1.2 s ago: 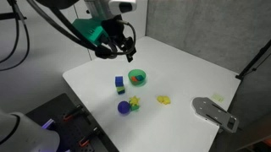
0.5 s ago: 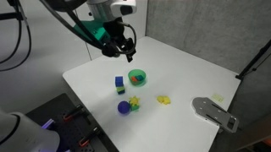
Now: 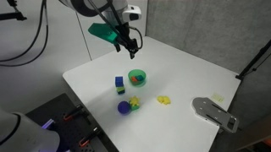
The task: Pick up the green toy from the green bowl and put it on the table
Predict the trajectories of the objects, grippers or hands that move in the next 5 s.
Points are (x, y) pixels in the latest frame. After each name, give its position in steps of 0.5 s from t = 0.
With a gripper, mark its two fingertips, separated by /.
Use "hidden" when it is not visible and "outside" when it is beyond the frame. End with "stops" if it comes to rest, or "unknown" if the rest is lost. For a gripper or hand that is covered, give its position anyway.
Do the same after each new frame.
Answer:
teal green toy: (140, 78) (140, 78) (140, 78) (140, 78) (140, 78) (140, 78) (140, 78) (140, 78) (139, 77) (139, 75) (140, 70)
gripper: (132, 59)/(119, 52) (136, 58)/(124, 53) (136, 62)/(127, 57) (140, 68)/(131, 63) (140, 71)/(132, 67) (140, 75)/(132, 70) (141, 76)/(133, 72) (141, 78)/(133, 74) (141, 78)/(134, 76) (140, 75)/(137, 74) (141, 70)/(139, 69)

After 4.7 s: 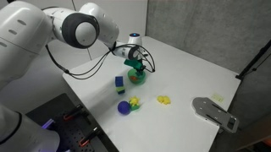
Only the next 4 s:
teal green toy: (139, 73) (141, 68) (144, 71) (144, 80) (143, 92) (143, 101) stops
gripper: (140, 73)/(138, 73) (142, 67)/(140, 66) (145, 70)/(143, 69) (147, 78)/(142, 75) (149, 76)/(139, 70) (145, 70)/(136, 63) (140, 64)/(131, 58) (133, 61)/(123, 55) (126, 54)/(115, 47)

